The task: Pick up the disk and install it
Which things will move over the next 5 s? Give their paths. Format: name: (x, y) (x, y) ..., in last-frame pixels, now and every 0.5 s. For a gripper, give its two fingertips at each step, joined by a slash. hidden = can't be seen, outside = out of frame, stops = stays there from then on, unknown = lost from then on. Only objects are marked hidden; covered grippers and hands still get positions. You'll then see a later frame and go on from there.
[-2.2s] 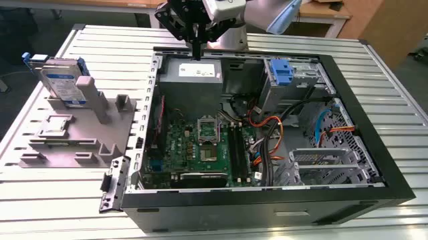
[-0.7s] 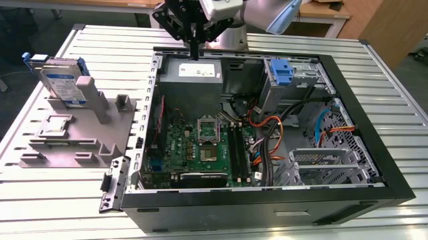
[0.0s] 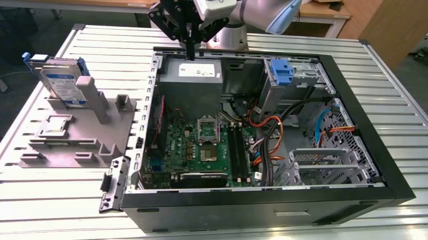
gripper: (191, 58)/(191, 58) (191, 58)/(190, 58) (190, 58)/(190, 58) (188, 58)/(187, 58) (186, 57)/(186, 57) (183, 54)/(183, 54) (177, 54)/(177, 54) (174, 54)/(174, 54) stops

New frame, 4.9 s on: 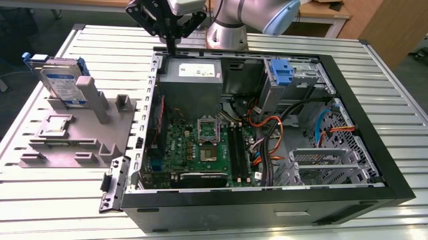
gripper: (173, 54)/(173, 54) (172, 54)/(172, 54) (171, 54)/(171, 53) (170, 53)/(170, 53) (168, 52)/(168, 52) (166, 52)/(166, 52) (165, 52)/(165, 52) stops

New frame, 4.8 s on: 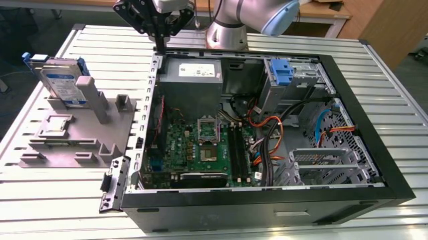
gripper: (163, 52)/(162, 52) (161, 52)/(161, 52) (160, 52)/(160, 52) (159, 52)/(159, 52) (158, 52)/(158, 52) (157, 52)/(157, 52) (156, 52)/(156, 52) (155, 52)/(155, 52) (155, 52)/(155, 52) (152, 52)/(152, 52) (150, 52)/(150, 52)

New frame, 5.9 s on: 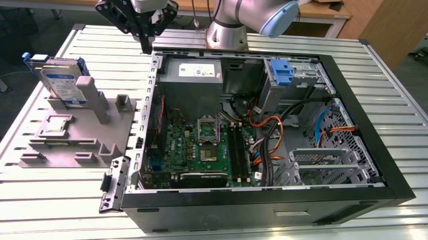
gripper: (149, 52)/(148, 52) (146, 52)/(146, 52) (142, 52)/(141, 52) (134, 51)/(134, 51) (131, 51)/(131, 51) (130, 51)/(130, 51) (129, 51)/(129, 51) (128, 51)/(128, 51) (128, 51)/(128, 51) (126, 51)/(126, 51) (121, 51)/(121, 51)

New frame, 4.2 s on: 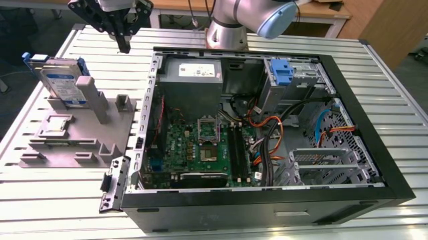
gripper: (126, 51)/(126, 51) (126, 51)/(125, 51) (119, 51)/(119, 51) (116, 50)/(116, 50) (116, 50)/(115, 50) (115, 50)/(114, 50) (112, 50)/(112, 50) (111, 50)/(111, 50) (108, 50)/(108, 50) (104, 50)/(104, 50) (103, 50)/(103, 50)

